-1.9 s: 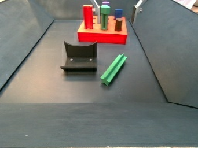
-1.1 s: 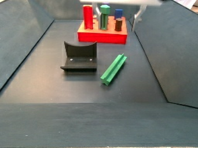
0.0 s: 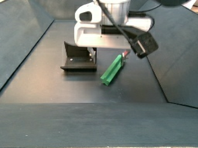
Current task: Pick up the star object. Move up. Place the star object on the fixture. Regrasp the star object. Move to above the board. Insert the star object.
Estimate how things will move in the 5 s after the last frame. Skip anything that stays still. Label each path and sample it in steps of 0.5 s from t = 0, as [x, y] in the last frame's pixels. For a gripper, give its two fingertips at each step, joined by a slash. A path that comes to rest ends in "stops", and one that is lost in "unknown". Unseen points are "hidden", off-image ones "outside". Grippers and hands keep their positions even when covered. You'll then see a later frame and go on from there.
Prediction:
green star peg: [114, 69] [114, 69] [114, 69] [112, 69] [113, 70] [114, 70] [115, 67] [116, 56] [118, 40] [115, 28] [103, 24]
gripper: [96, 63]/[120, 64] [99, 66]/[122, 68] [102, 66]/[124, 69] [108, 66]/[117, 68] [108, 67]/[118, 69] [110, 67]/[120, 68] [110, 65]/[120, 66] [111, 53]/[122, 54] [112, 37]/[124, 39] [113, 22]/[126, 24] [98, 25]/[110, 26]

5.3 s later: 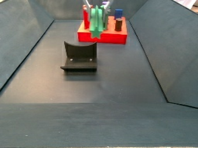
green star peg: [97, 22] [88, 18] [79, 17] [80, 24] [81, 38] [80, 47] stops
gripper: [90, 20]/[102, 21] [81, 15]/[93, 16] [73, 14]/[85, 14] [74, 16]/[86, 16] [75, 36]/[86, 36] [74, 46]/[84, 46] [68, 46]/[90, 46] [65, 32]/[89, 31] [62, 15]/[88, 15] outside outside

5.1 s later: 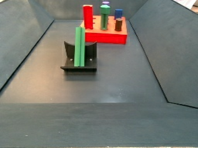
green star peg: [80, 47] [80, 47] [80, 47] [80, 47] [80, 47] [80, 47] [80, 47] [80, 46] [76, 36] [71, 21] [67, 6]
gripper: outside outside outside outside outside [66, 7]/[92, 6] [68, 26]/[92, 24] [74, 38]/[87, 37] [71, 27]/[81, 26] [66, 9]/[77, 7] outside

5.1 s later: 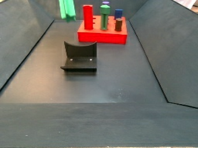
green star peg: [67, 2] hidden hidden hidden hidden hidden hidden [117, 0] [119, 0] [117, 3] [114, 6]

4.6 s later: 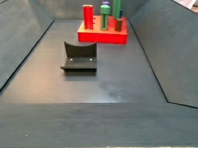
green star peg: [117, 4] [114, 6] [114, 9] [116, 9] [119, 10] [119, 10] [119, 10] [118, 10] [117, 10] [118, 11] [118, 13]
gripper: outside outside outside outside outside outside outside outside outside outside [114, 0]/[121, 1]

